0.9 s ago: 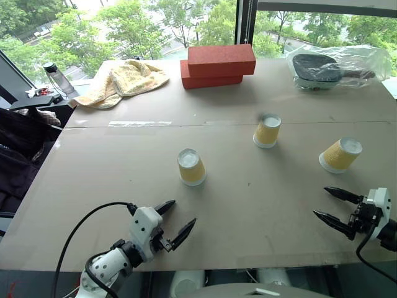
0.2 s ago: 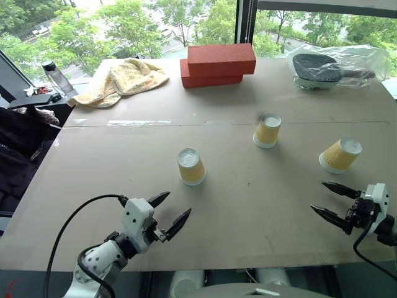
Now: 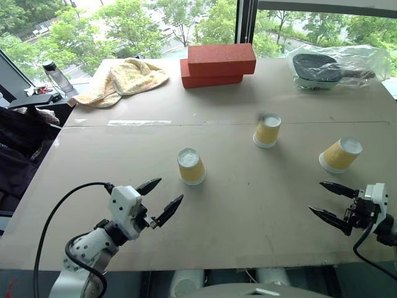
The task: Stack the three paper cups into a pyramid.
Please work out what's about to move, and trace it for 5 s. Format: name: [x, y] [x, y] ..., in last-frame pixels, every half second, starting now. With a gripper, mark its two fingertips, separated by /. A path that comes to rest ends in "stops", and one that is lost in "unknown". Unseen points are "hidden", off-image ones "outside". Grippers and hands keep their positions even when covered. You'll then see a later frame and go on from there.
yellow paper cup: [192, 167] [192, 167] [191, 168] [231, 159] [238, 159] [237, 162] stops
yellow paper cup: [267, 131] [267, 131] [267, 131] [267, 131] [265, 128] [263, 125] [264, 127] [272, 147] [271, 162] [265, 166] [265, 166]
left gripper: [162, 178]/[184, 194] [179, 152]/[202, 170] [182, 154]/[202, 163] [225, 144]/[244, 156] [216, 136]/[235, 152] [195, 129]/[214, 149] [184, 125]/[203, 149] [198, 131]/[212, 162] [207, 142]/[216, 178] [210, 148]/[215, 186] [223, 139]/[230, 176]
right gripper: [319, 183]/[308, 207] [301, 168]/[294, 199] [303, 165]/[295, 195] [303, 158]/[291, 185] [293, 140]/[277, 162] [280, 120]/[260, 135] [273, 110]/[251, 122] [281, 129]/[262, 142] [278, 144]/[261, 157] [273, 146]/[255, 164] [325, 131]/[298, 147]

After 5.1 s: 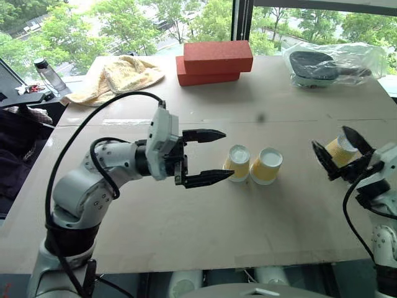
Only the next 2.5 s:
yellow paper cup: [336, 153] [336, 153] [336, 153] [328, 140] [274, 141] [263, 145]
left gripper: [226, 135]/[234, 172] [235, 146]/[246, 178] [225, 146]/[238, 175] [207, 149]/[219, 178] [185, 155]/[200, 181] [185, 155]/[201, 181]
right gripper: [342, 126]/[312, 141] [363, 138]/[331, 143] [353, 137]/[325, 141] [345, 125]/[319, 131] [286, 117]/[267, 137] [270, 116]/[256, 141]

